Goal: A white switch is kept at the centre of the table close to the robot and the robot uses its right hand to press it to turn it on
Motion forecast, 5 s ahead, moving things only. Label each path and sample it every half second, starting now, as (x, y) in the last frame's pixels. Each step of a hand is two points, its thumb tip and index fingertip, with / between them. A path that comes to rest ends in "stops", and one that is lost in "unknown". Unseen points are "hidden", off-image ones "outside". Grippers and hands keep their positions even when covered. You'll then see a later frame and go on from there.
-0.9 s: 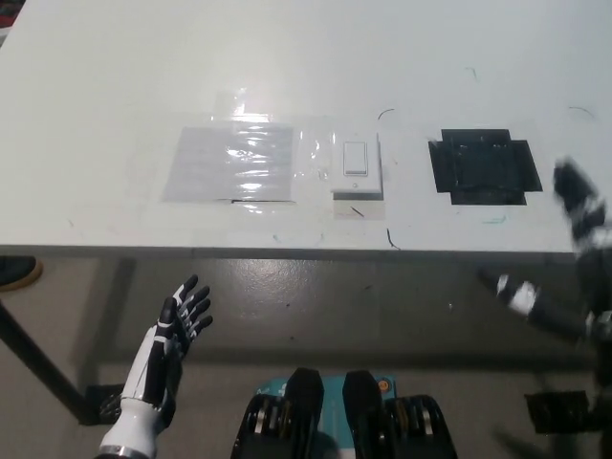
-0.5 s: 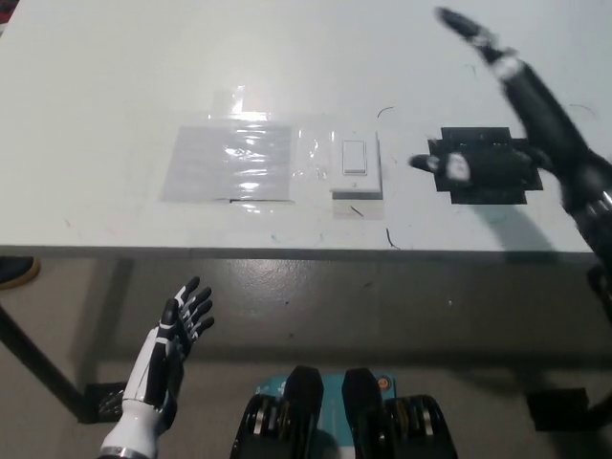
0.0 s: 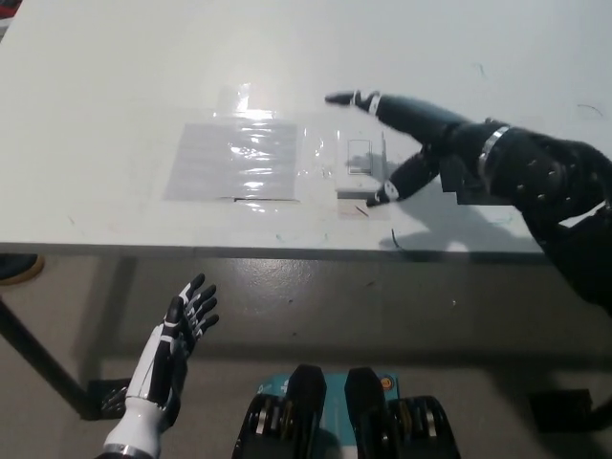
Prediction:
left robot hand: (178, 297)/(202, 275) (178, 296)/(202, 273) (178, 296)/(202, 273) (179, 296)/(203, 273) (179, 295)/(204, 271) (179, 291)/(204, 267) (179, 290)/(205, 266) (179, 290)/(205, 267) (174, 290)/(200, 269) (174, 278)/(201, 256) (174, 271)/(201, 249)
right robot hand: (367, 204)/(326, 99) (373, 244)/(322, 159) (375, 245)/(322, 166) (381, 229)/(329, 151) (386, 234)/(335, 158) (381, 241)/(331, 166) (381, 228)/(333, 151) (390, 83)/(411, 0) (455, 274)/(470, 120) (459, 332)/(500, 218) (466, 351)/(521, 258)

